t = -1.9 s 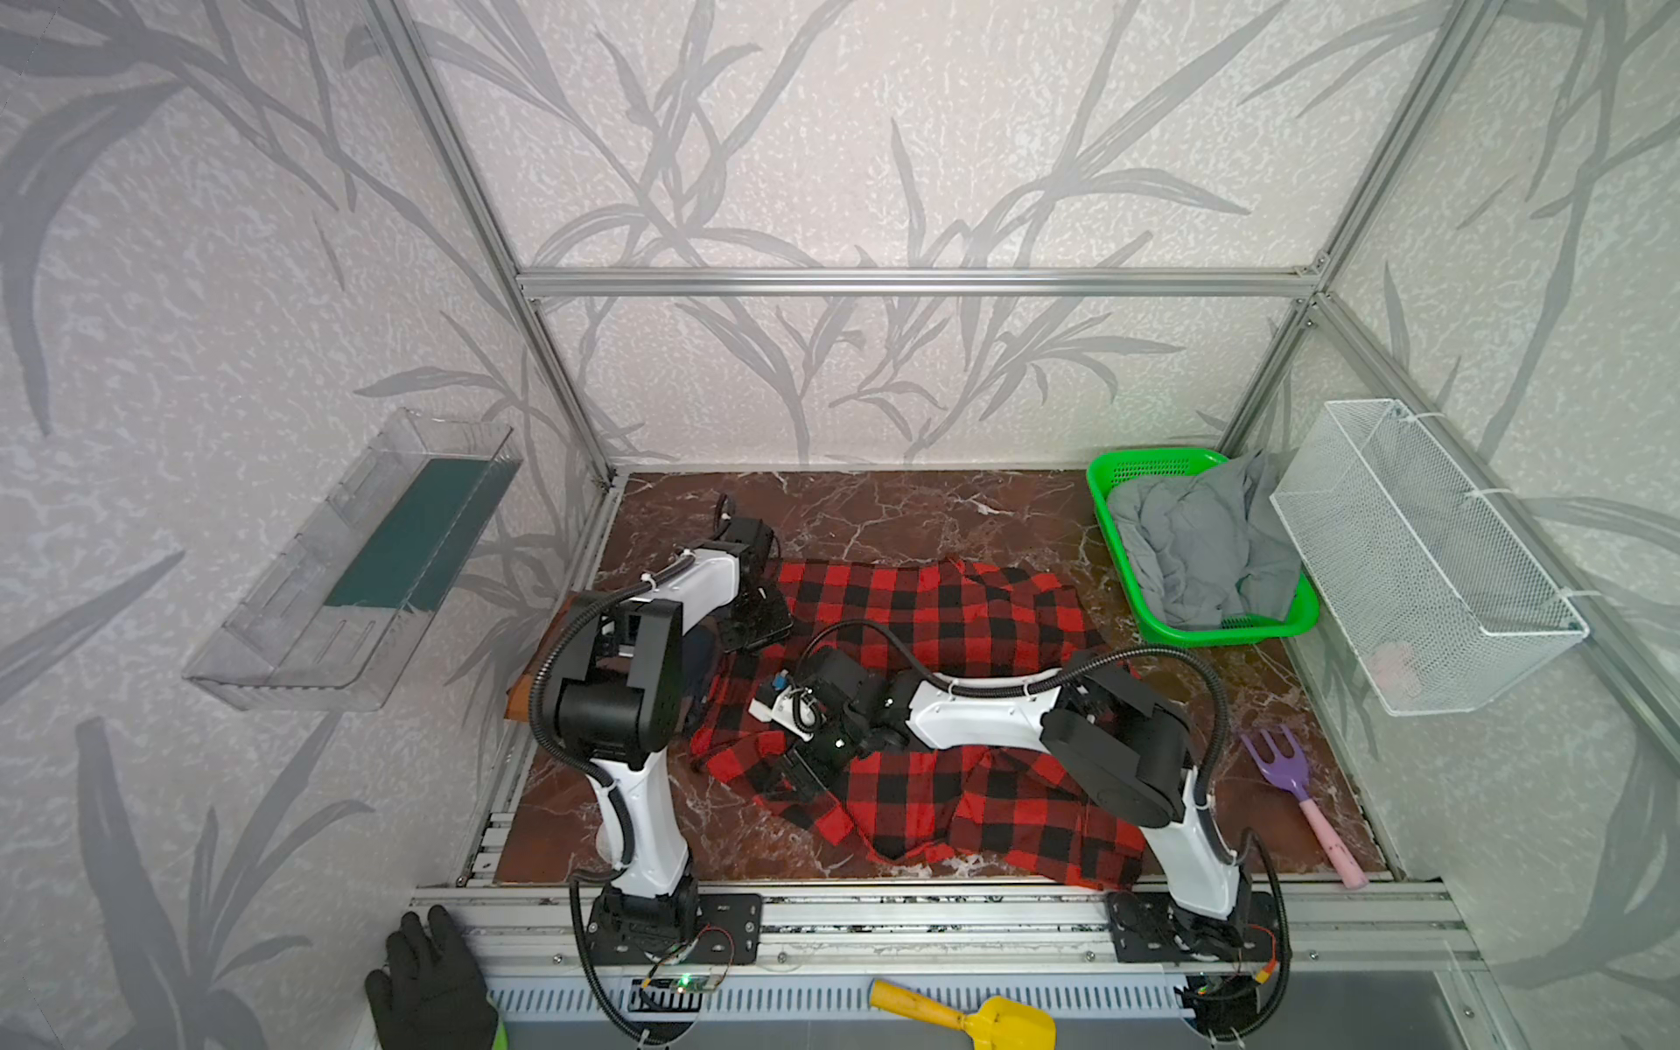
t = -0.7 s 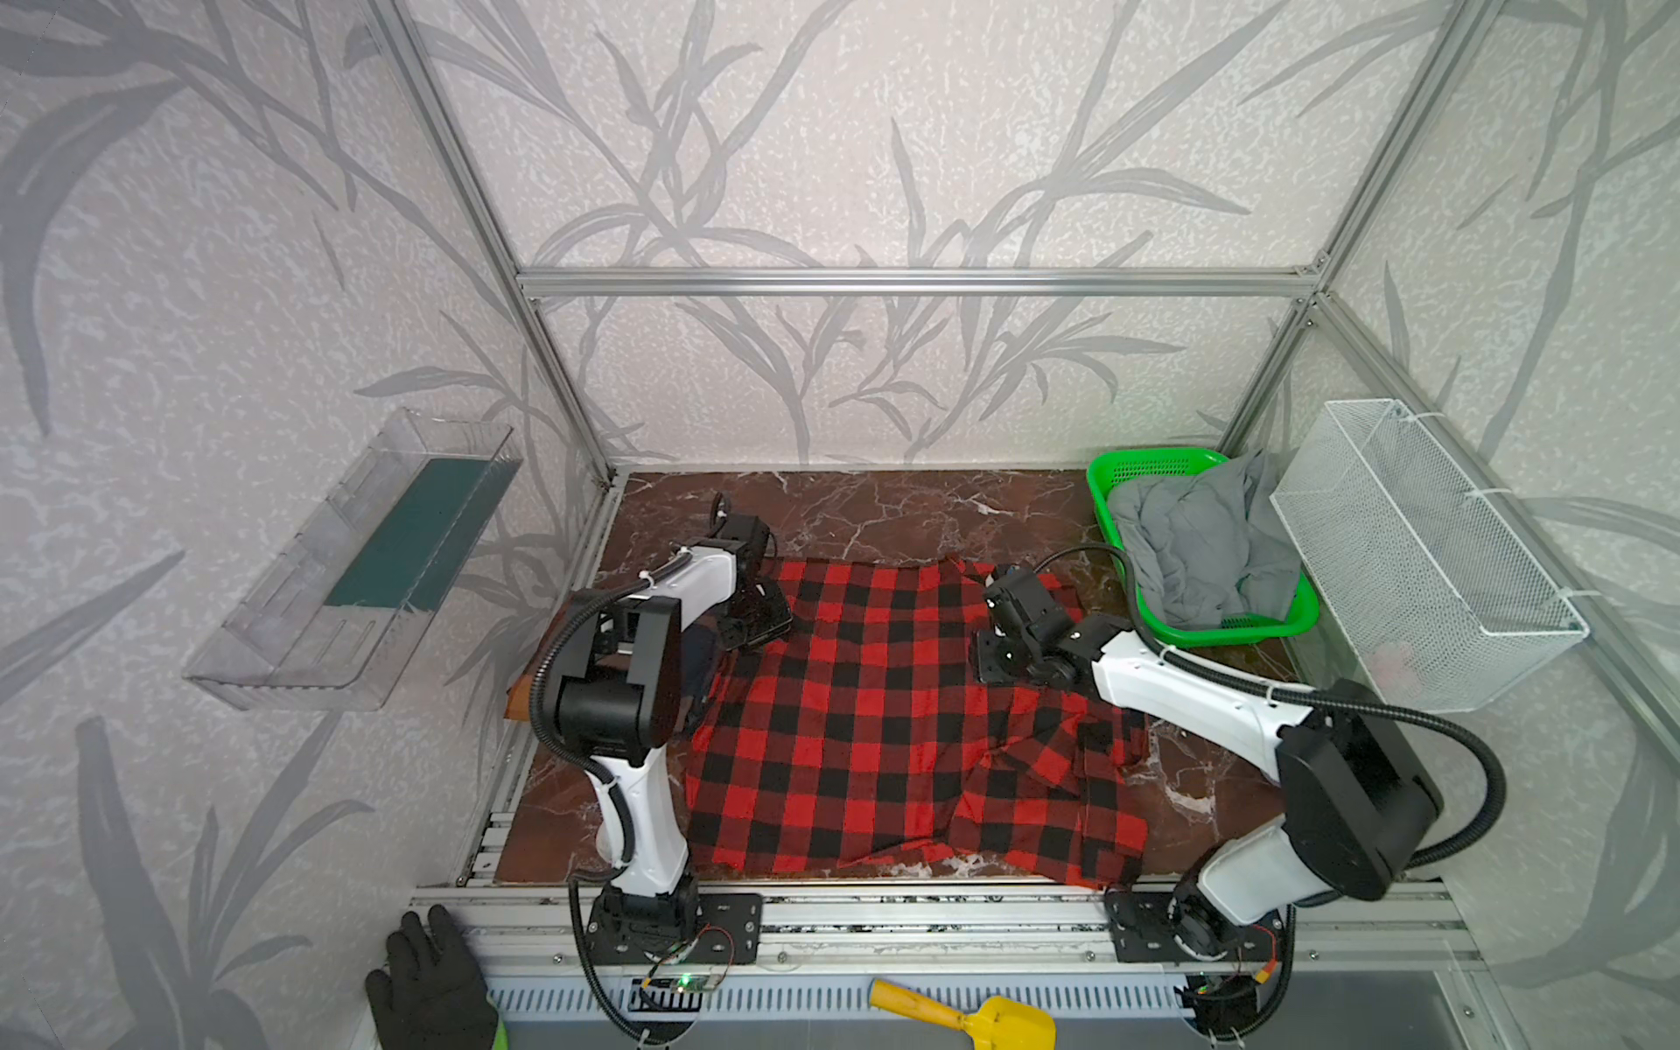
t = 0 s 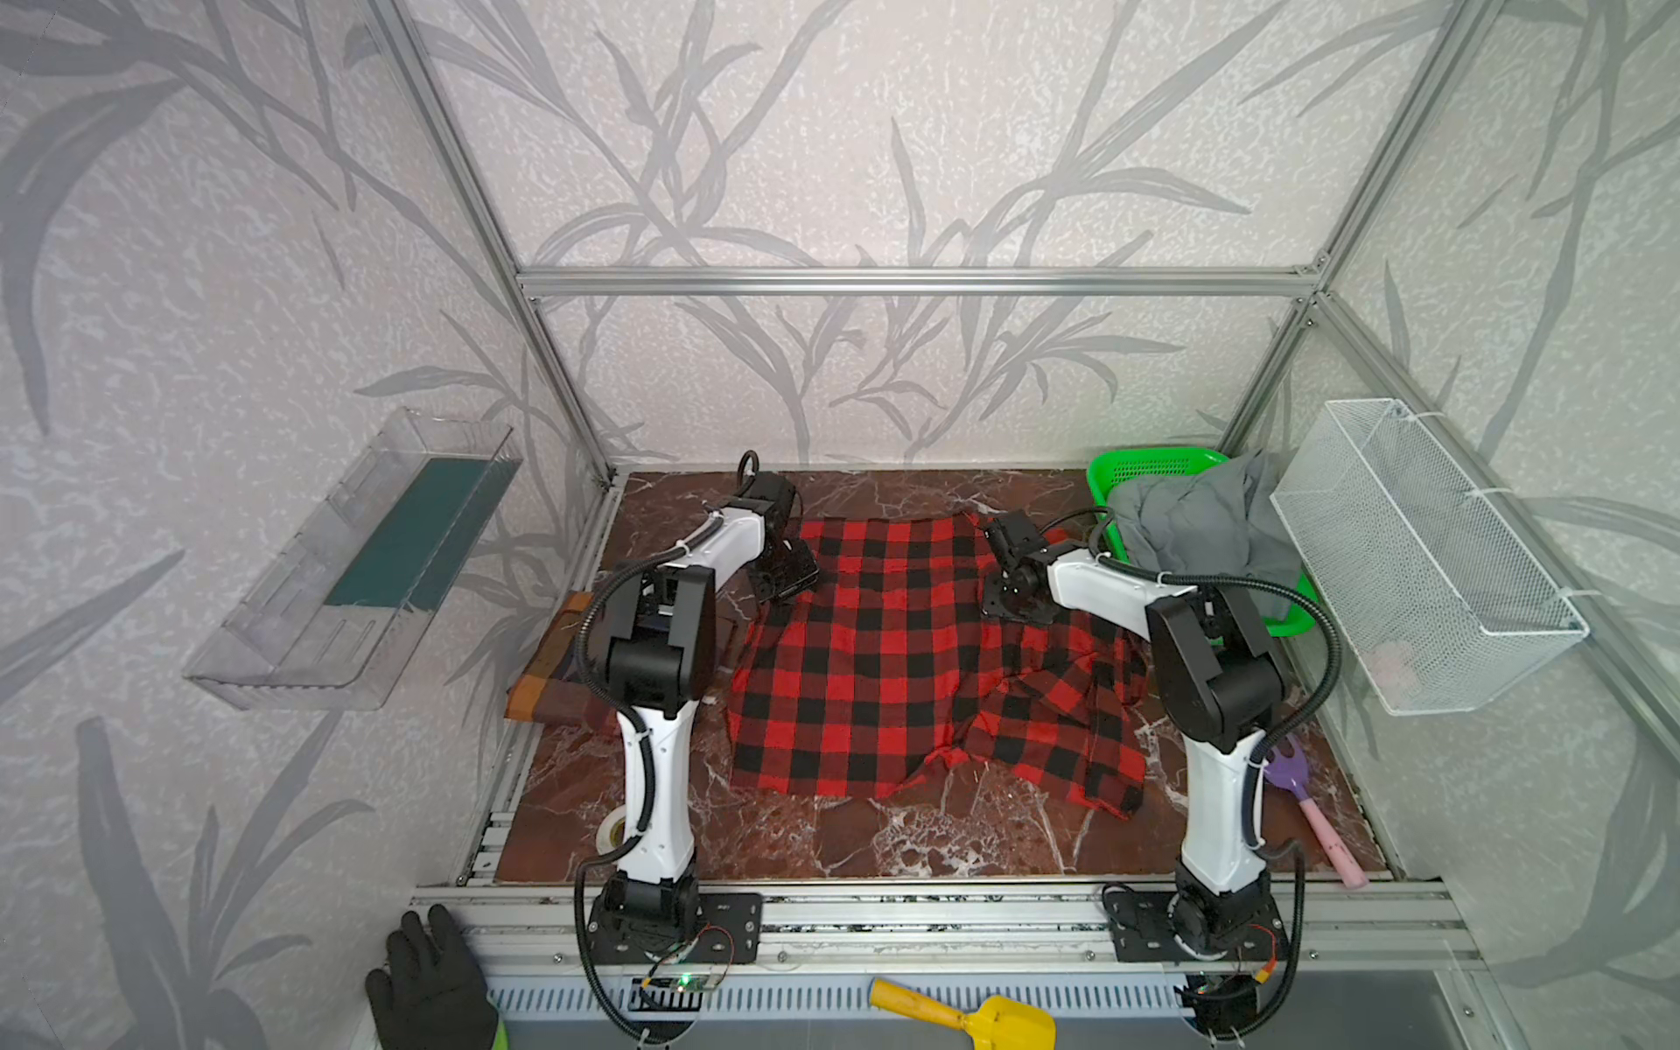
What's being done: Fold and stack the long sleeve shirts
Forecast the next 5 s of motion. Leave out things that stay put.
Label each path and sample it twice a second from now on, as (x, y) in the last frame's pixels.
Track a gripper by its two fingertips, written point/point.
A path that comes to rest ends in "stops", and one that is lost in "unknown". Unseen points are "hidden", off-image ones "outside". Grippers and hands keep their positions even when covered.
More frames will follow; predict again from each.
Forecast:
red and black plaid shirt: (924, 659) (922, 617) (921, 609) (921, 609) (921, 609) (921, 609) (922, 609) (927, 611) stops
left gripper: (803, 585)/(814, 575) (801, 553)/(812, 542) (769, 582)/(790, 556) (738, 689)/(762, 663) (733, 720)/(757, 694) (734, 728)/(758, 702) (736, 734)/(760, 708) stops
right gripper: (984, 614)/(987, 601) (976, 581)/(978, 568) (1028, 642)/(1027, 606) (1065, 728)/(1065, 688) (1075, 733)/(1075, 697) (1081, 718)/(1081, 686) (1108, 701)/(1108, 685) (1147, 712)/(1151, 700) (1173, 740)/(1178, 730) (1175, 778)/(1181, 767) (1174, 792)/(1179, 782)

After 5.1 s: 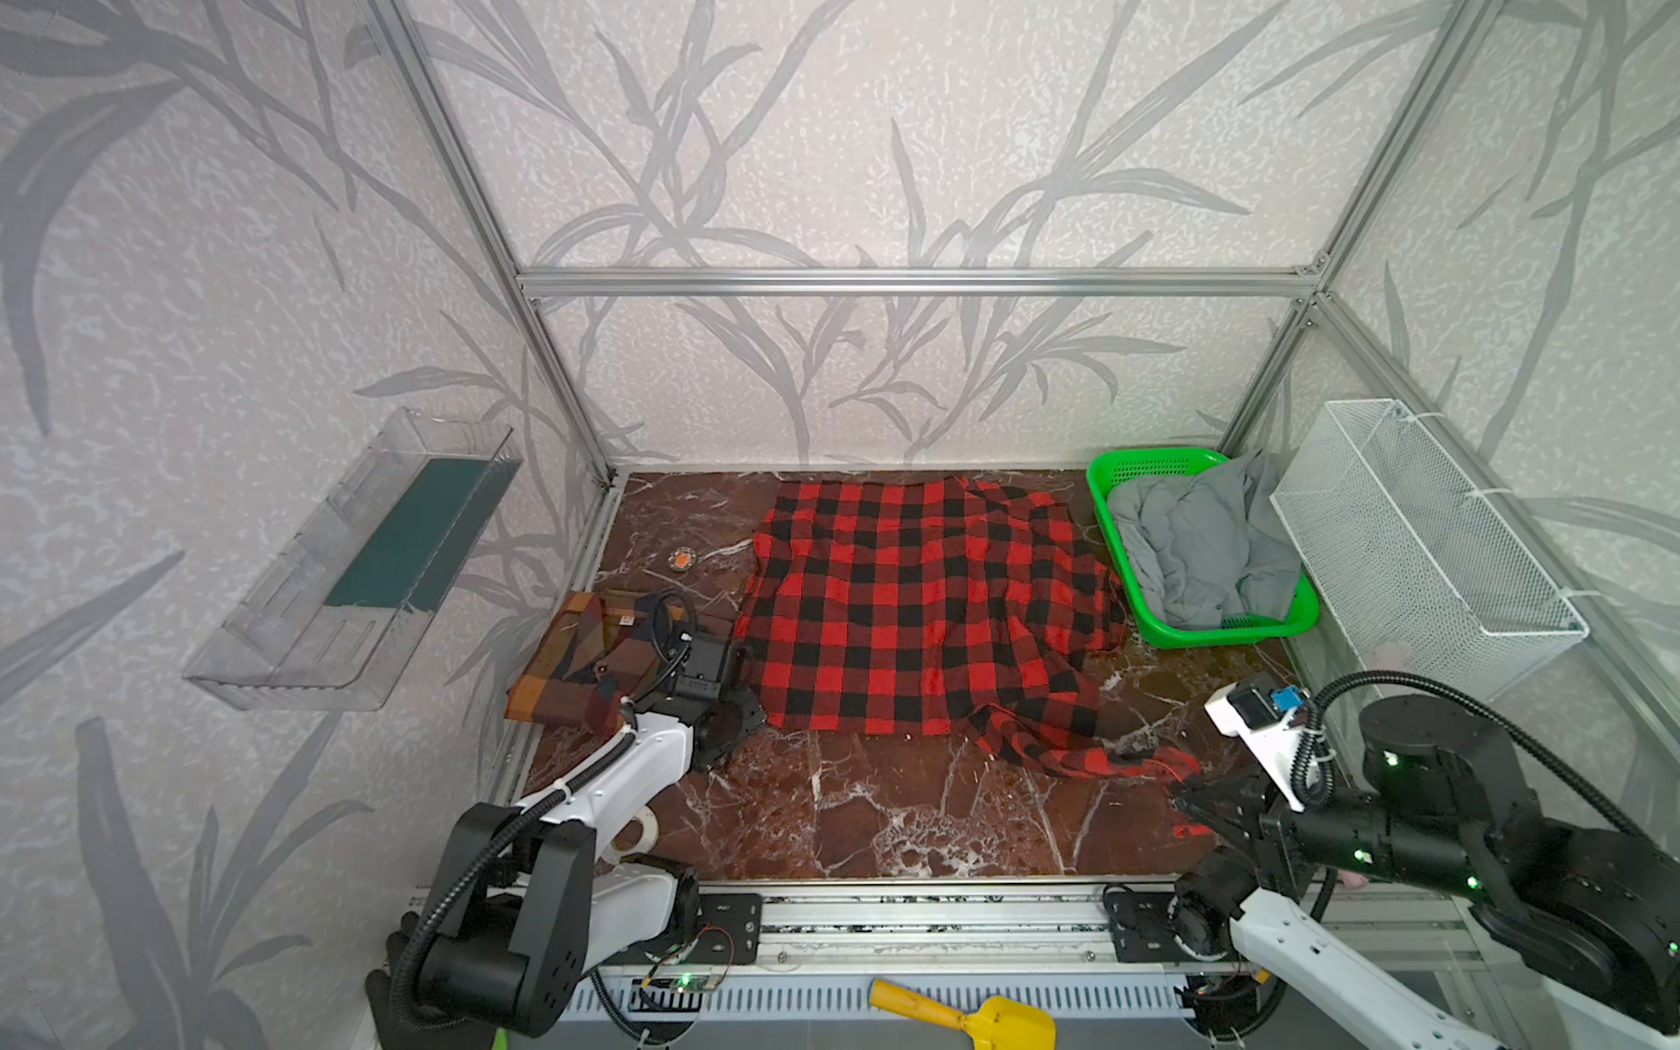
left gripper: (748, 732)/(766, 714) (748, 722)/(761, 703) (748, 717)/(759, 703) (740, 717)/(751, 706) (735, 703)/(746, 693) (738, 677)/(748, 667) (743, 646)/(753, 635) (751, 617)/(761, 606) (755, 608)/(766, 598) (769, 598)/(788, 579) (870, 617)/(887, 587)
right gripper: (1173, 795)/(1179, 785) (1171, 803)/(1176, 793) (1176, 798)/(1181, 787) (1218, 795)/(1223, 785) (1200, 697)/(1204, 686) (1134, 559)/(1137, 546) (1092, 472)/(1095, 459) (1050, 454)/(1053, 441) (1037, 472)/(1040, 459) (1022, 488)/(1024, 475) (1046, 497)/(1048, 486)

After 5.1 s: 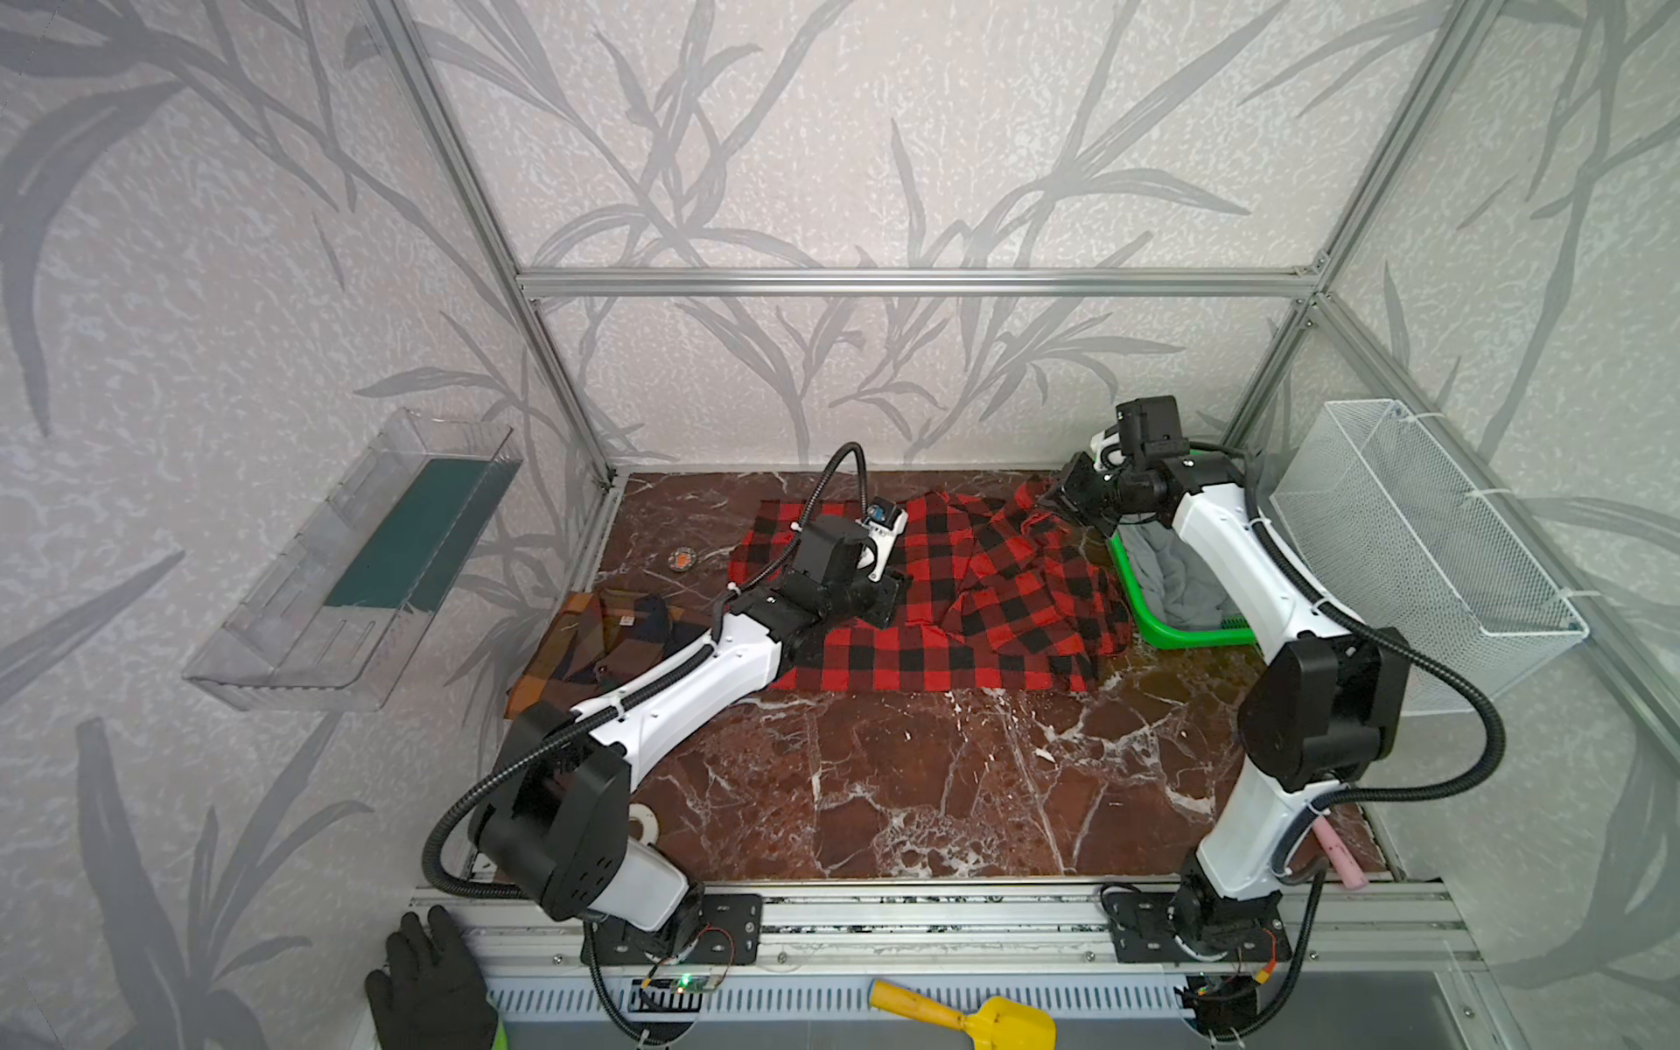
left gripper: (895, 622)/(911, 591) (974, 590)/(995, 555) (1011, 577)/(1034, 538) (997, 584)/(1020, 547) (989, 586)/(1011, 552) (1009, 568)/(1032, 533) (1013, 556)/(1030, 533) (1008, 545)/(1017, 535) (999, 539)/(1006, 531) (1010, 527)/(1018, 519) (986, 552)/(994, 544)
right gripper: (1053, 499)/(1055, 488) (1044, 495)/(1046, 485) (1038, 493)/(1040, 483) (1037, 493)/(1040, 483) (1037, 494)/(1040, 484) (1041, 497)/(1043, 486) (1052, 501)/(1053, 483) (1085, 512)/(1080, 483) (1090, 572)/(1086, 544) (1006, 640)/(1004, 618) (989, 627)/(991, 614)

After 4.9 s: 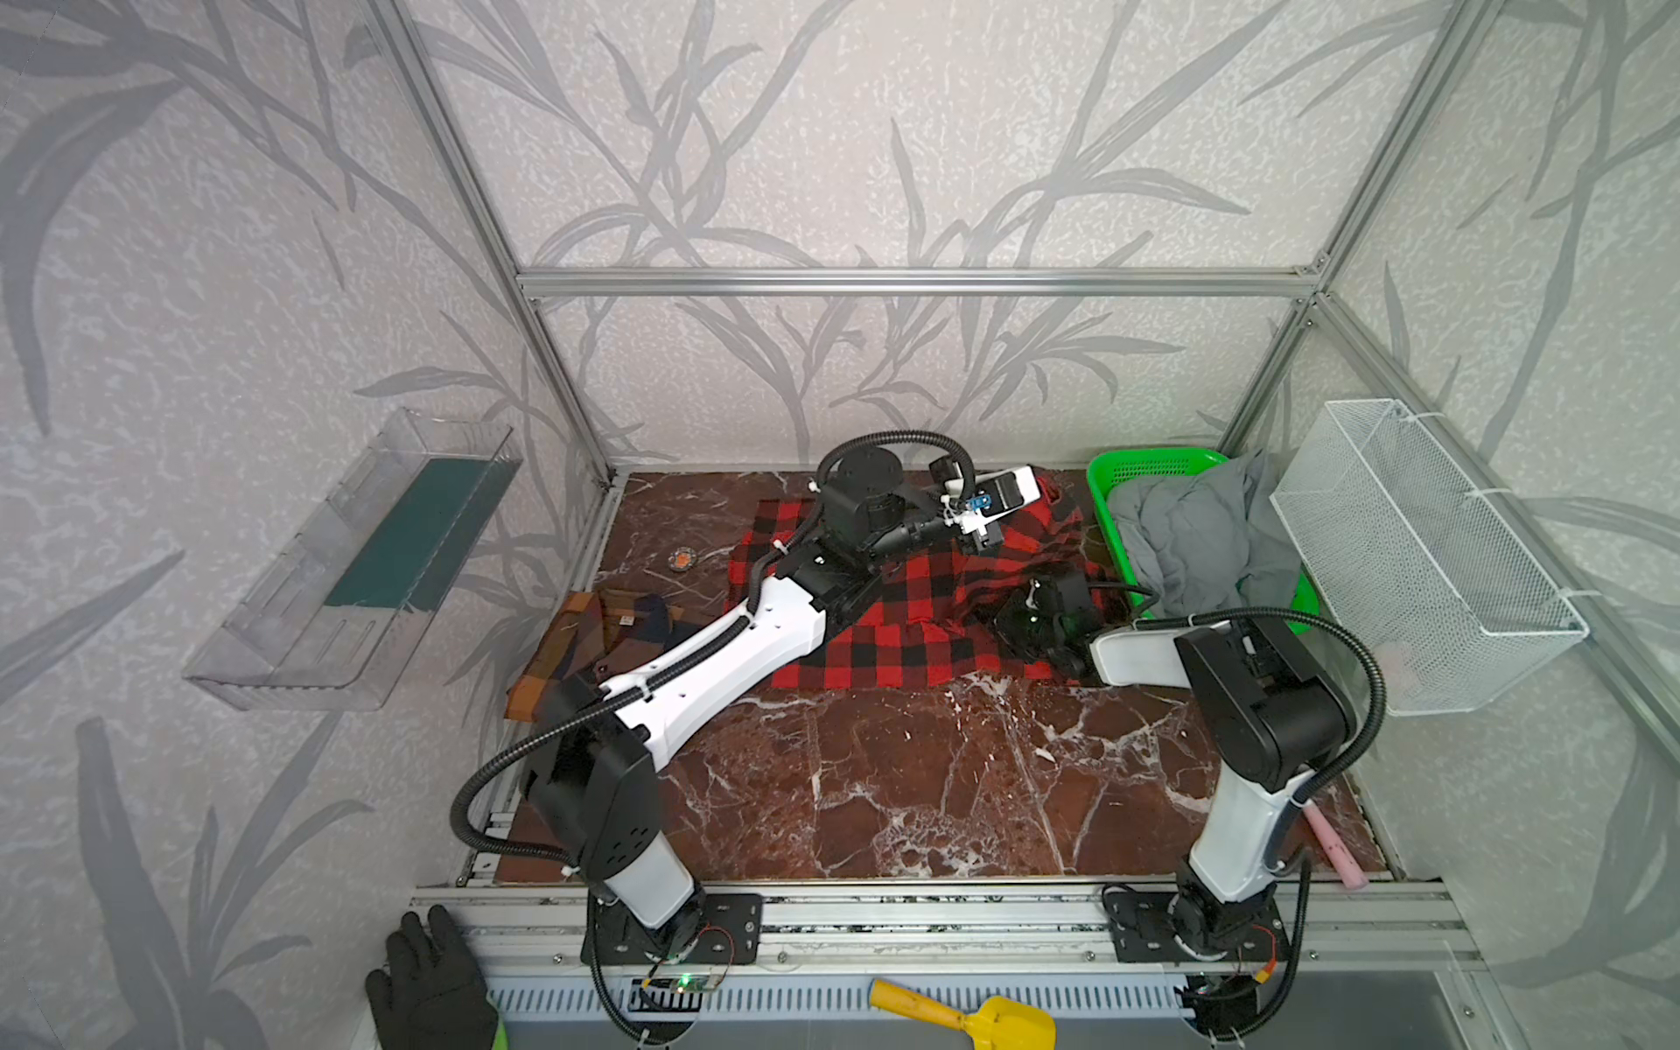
left gripper: (998, 543)/(1005, 535) (940, 585)/(948, 577) (930, 531)/(938, 523) (897, 559)/(905, 552) (856, 560)/(864, 550) (816, 561)/(824, 547) (790, 611)/(793, 568) (768, 676)/(765, 619) (760, 698)/(755, 643) stops
right gripper: (987, 627)/(990, 614) (995, 625)/(998, 612) (1015, 635)/(1024, 609) (1026, 616)/(1029, 587) (1007, 610)/(1007, 582) (991, 587)/(993, 554) (948, 576)/(944, 547) (916, 572)/(908, 549) (906, 573)/(900, 555) (920, 544)/(918, 531) (962, 476)/(962, 462)

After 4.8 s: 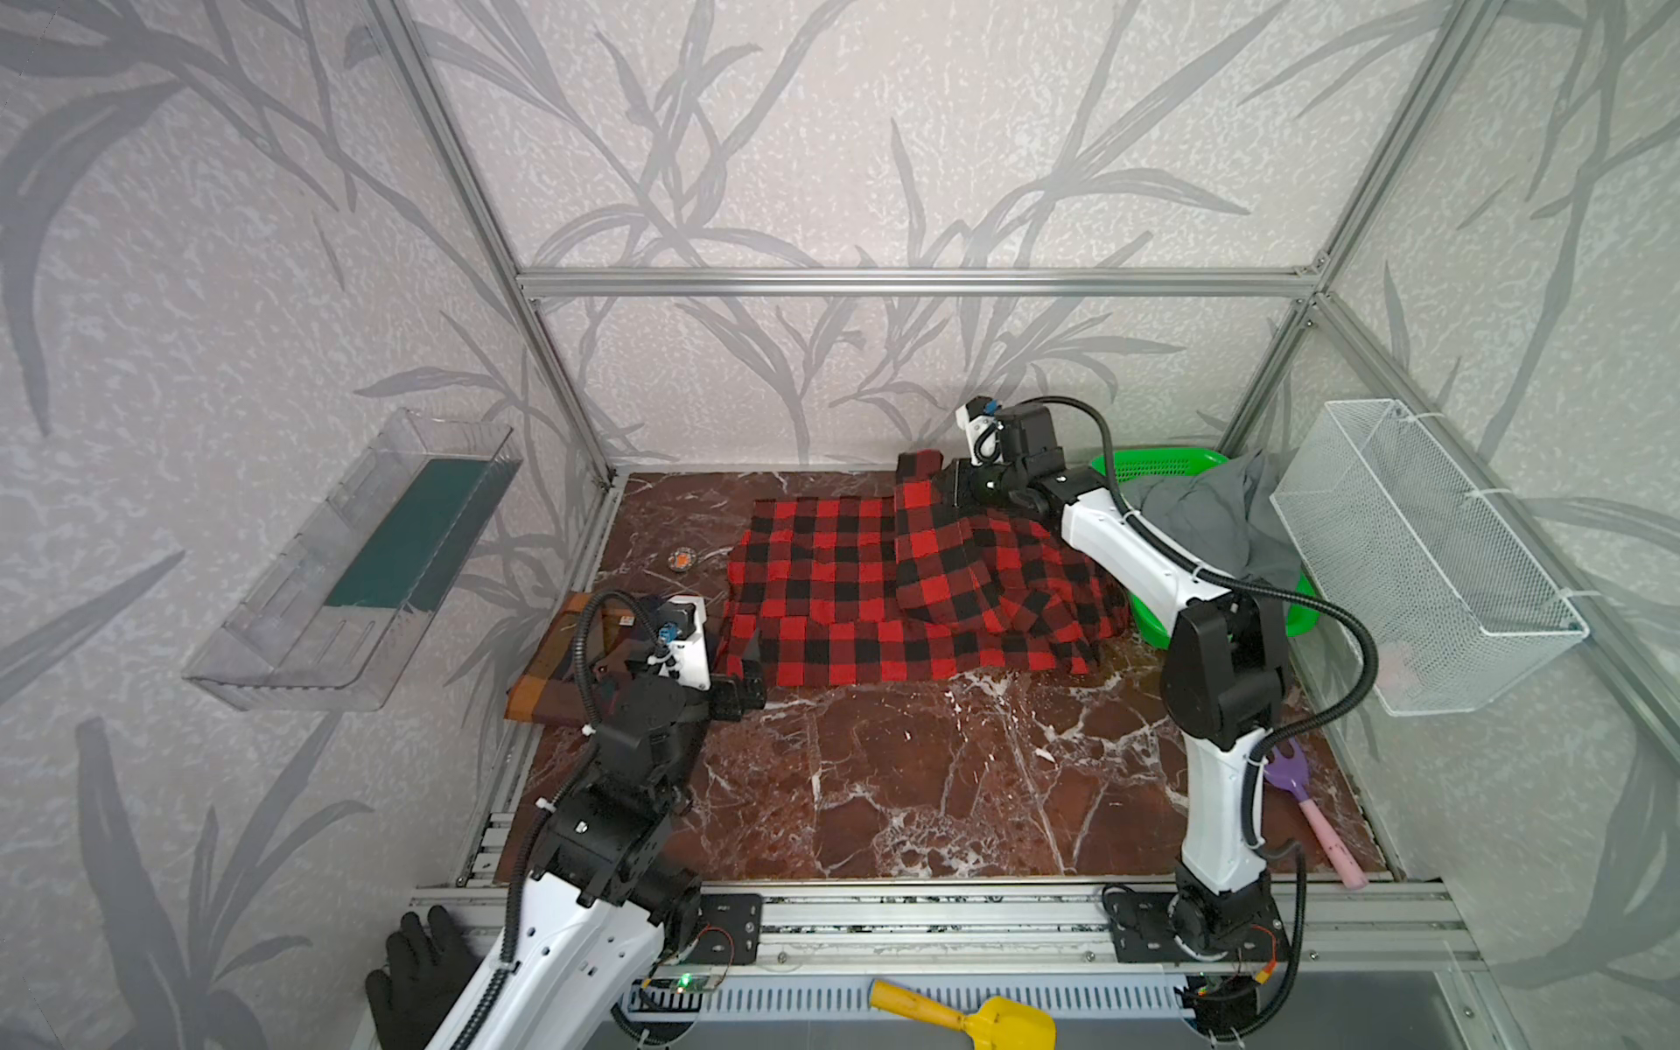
right gripper: (948, 493)/(948, 480) (990, 441)/(990, 425) (995, 420)/(995, 404) (971, 417)/(971, 401) (946, 433)/(945, 417) (918, 499)/(915, 485) (891, 566)/(886, 553) (864, 600)/(859, 586) (838, 629)/(833, 614) (815, 656)/(810, 638) (870, 630)/(869, 604)

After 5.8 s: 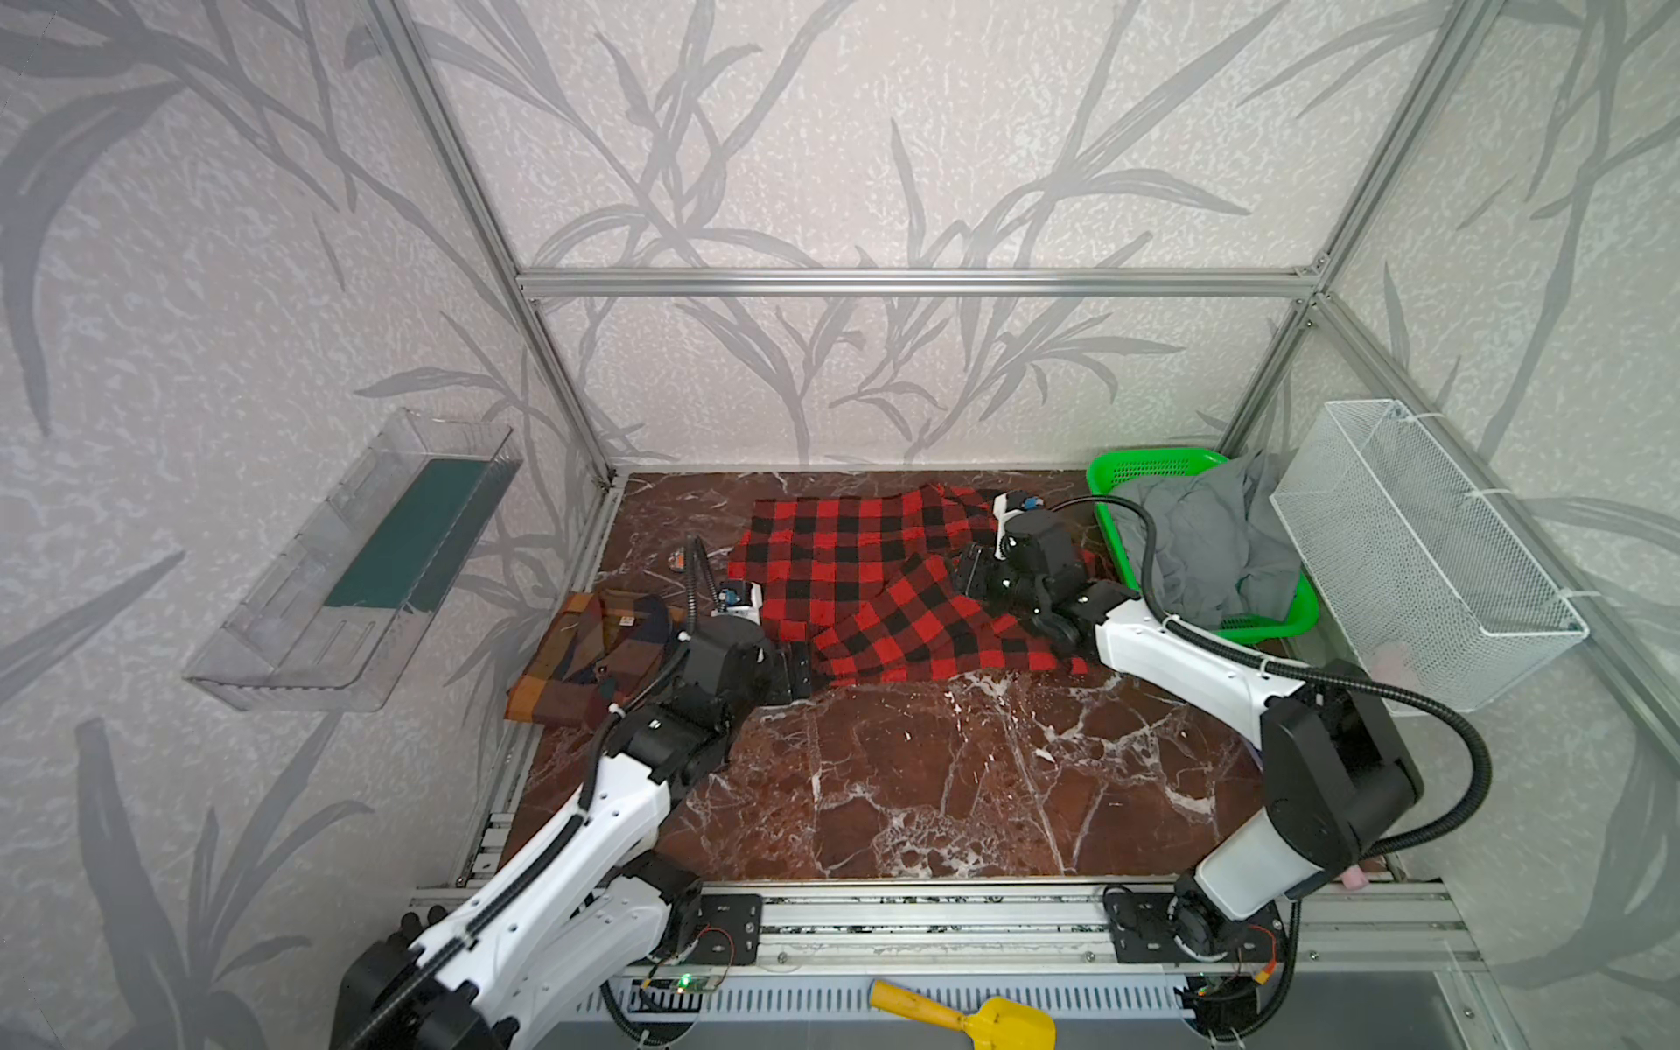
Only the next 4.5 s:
left gripper: (814, 690)/(809, 648) (824, 696)/(819, 659) (830, 688)/(824, 659) (830, 663)/(827, 648) (820, 620)/(817, 606) (797, 598)/(791, 579) (790, 611)/(777, 583) (776, 620)/(760, 588) (775, 631)/(767, 601) (782, 654)/(795, 627)
right gripper: (958, 588)/(963, 554) (1003, 598)/(1011, 559) (1003, 601)/(1011, 564) (1009, 605)/(1016, 568) (1017, 612)/(1025, 575) (1009, 621)/(1017, 586) (1005, 623)/(1015, 591) (1003, 625)/(1013, 593) (1007, 629)/(1014, 598) (1018, 640)/(1016, 612)

